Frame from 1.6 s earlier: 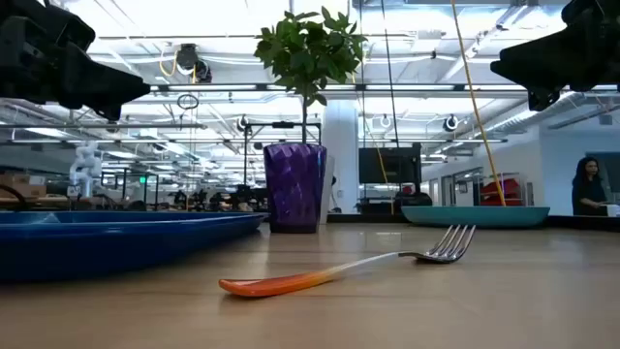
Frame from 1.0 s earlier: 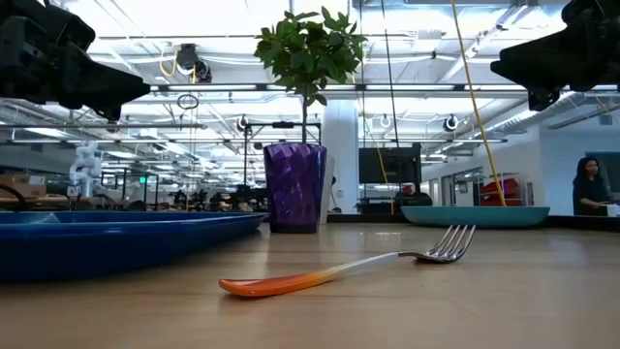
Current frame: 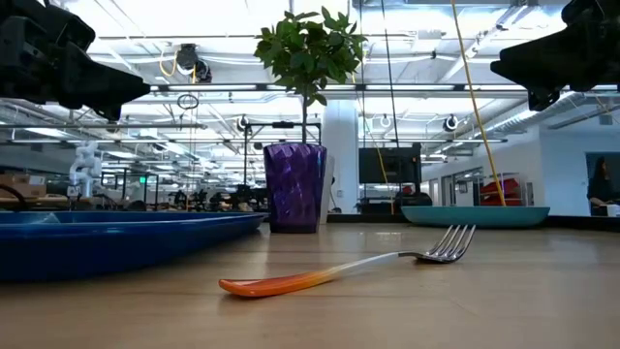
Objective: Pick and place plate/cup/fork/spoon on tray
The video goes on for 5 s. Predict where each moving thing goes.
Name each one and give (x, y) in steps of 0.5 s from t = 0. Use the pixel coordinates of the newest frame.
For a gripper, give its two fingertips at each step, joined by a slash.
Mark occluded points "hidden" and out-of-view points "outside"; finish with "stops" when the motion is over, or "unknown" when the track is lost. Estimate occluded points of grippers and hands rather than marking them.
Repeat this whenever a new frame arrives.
robot's left gripper: (149, 89)/(142, 83) (150, 84)/(143, 79) (151, 72)/(145, 66) (153, 66)/(147, 60) (157, 68)/(153, 66) (150, 31)/(144, 21) (145, 10)/outside outside (241, 27)/(244, 25) (276, 64)/(278, 64) (275, 103)/(276, 101)
robot's right gripper: (506, 69)/(498, 77) (506, 69)/(498, 77) (506, 69)/(498, 77) (506, 63)/(498, 72) (506, 45)/(498, 56) (509, 15)/(501, 29) outside/(504, 6) outside outside outside (420, 17)/(435, 14)

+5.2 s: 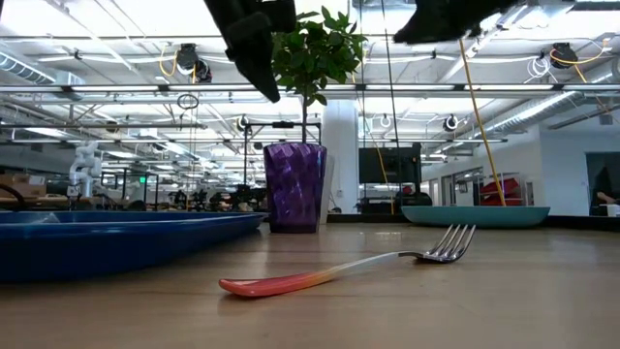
purple cup: (294, 187) (294, 187) (297, 186) (298, 186) (294, 187) (292, 187) (293, 187) (293, 187) (293, 187) (294, 187) (294, 172)
robot's left gripper: (276, 101)/(276, 100) (283, 100)/(282, 100) (264, 152)/(264, 155) (271, 146)/(274, 145) (273, 172)/(280, 171) (295, 150)/(295, 150) (291, 145)/(291, 144) (283, 151)/(289, 150) (275, 164)/(279, 163) (286, 165)/(286, 165) (295, 145)/(295, 145)
robot's right gripper: (395, 40)/(407, 41) (385, 81)/(392, 84) (378, 56)/(385, 56) (378, 54)/(385, 54) (378, 54)/(385, 54) (381, 57)/(390, 57) stops

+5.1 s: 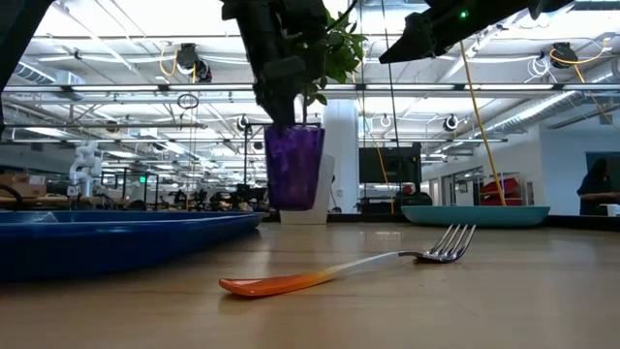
purple cup: (294, 167) (256, 160) (237, 179) (233, 184) (230, 185) stops
robot's left gripper: (291, 138)/(291, 138) (260, 132)/(260, 132) (239, 153)/(239, 153) (238, 161)/(238, 161) (227, 163)/(228, 163) (225, 163)/(228, 164) (218, 155)/(220, 158) (217, 154)/(219, 157) (231, 88)/(233, 84) (152, 125)/(139, 124) (151, 154)/(132, 154)
robot's right gripper: (382, 59)/(390, 58) (386, 65)/(394, 63) (387, 68)/(395, 65) (386, 67)/(394, 65) (387, 68)/(395, 66) (387, 68)/(395, 66) (386, 65)/(394, 63) (386, 65)/(394, 63) (385, 65)/(394, 63) (372, 67)/(376, 71) (349, 39)/(343, 53)

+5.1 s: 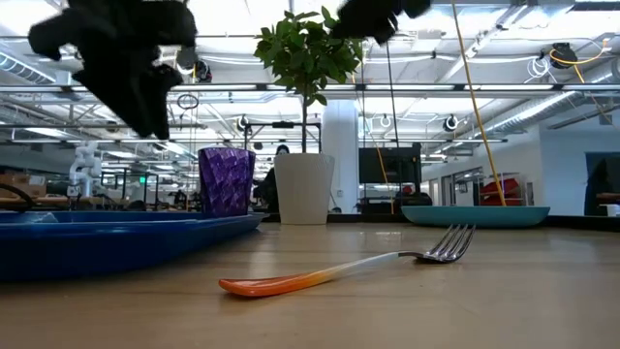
fork with orange handle: (349, 267) (349, 267) (349, 267) (349, 267) (349, 267) (349, 267) (349, 267) (349, 267) (349, 267) (349, 267) (364, 257)
robot's left gripper: (163, 140)/(147, 137) (165, 100)/(150, 86) (120, 95)/(92, 72) (66, 149)/(32, 134) outside outside outside outside outside outside outside
robot's right gripper: (336, 17)/(330, 33) (334, 65)/(320, 85) (392, 211)/(360, 205) (384, 206)/(355, 199) (380, 205)/(354, 198) (374, 203)/(350, 196) (375, 204)/(352, 197) (387, 211)/(363, 203) (384, 212)/(361, 203) (404, 260)/(377, 247) (402, 267)/(401, 266)

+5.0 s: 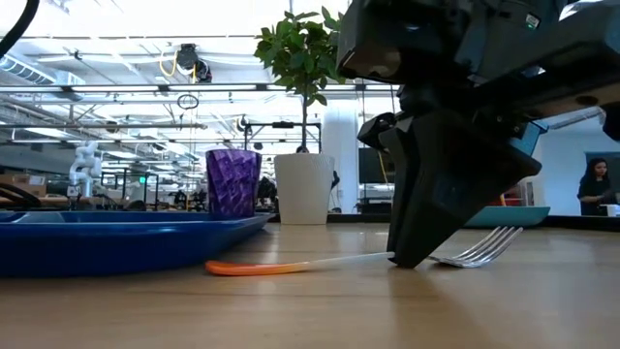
purple cup: (232, 186) (239, 188) (239, 188) (239, 188) (237, 188) (237, 188) (237, 188) (237, 188) (237, 188) (240, 188) (246, 188)
fork with orange handle: (364, 257) (407, 207) (442, 54) (451, 32) (452, 37) (452, 47) (456, 70) (463, 95) (469, 102) (469, 98) (467, 96)
blue tray: (118, 242) (131, 241) (131, 241) (130, 242) (124, 243) (124, 243) (124, 243) (124, 243) (124, 243) (132, 243) (158, 244)
robot's right gripper: (402, 267)/(401, 266) (446, 199)/(446, 199) (465, 39)/(465, 39) (467, 35)/(467, 35) (464, 39)/(464, 39) (465, 56)/(465, 56) (467, 69)/(467, 69) (477, 105)/(477, 105) (483, 103)/(483, 103) (481, 101)/(481, 101) (477, 97)/(477, 97)

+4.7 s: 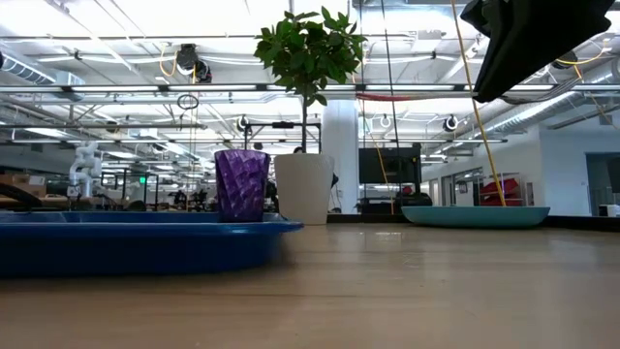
purple cup: (242, 188) (248, 188) (255, 188) (273, 189) (273, 189) (274, 189) (274, 189) (275, 189) (233, 189) (224, 187) (202, 188)
blue tray: (137, 243) (172, 245) (208, 246) (259, 247) (261, 247) (263, 247) (265, 247) (267, 247) (255, 238) (237, 225) (237, 238)
robot's left gripper: outside outside outside (10, 227)/outside outside (77, 186)/(25, 201) (88, 210)/(27, 226) (79, 227)/(55, 233) (74, 227)/(55, 231) (85, 215)/(67, 217) (98, 247)/(81, 250)

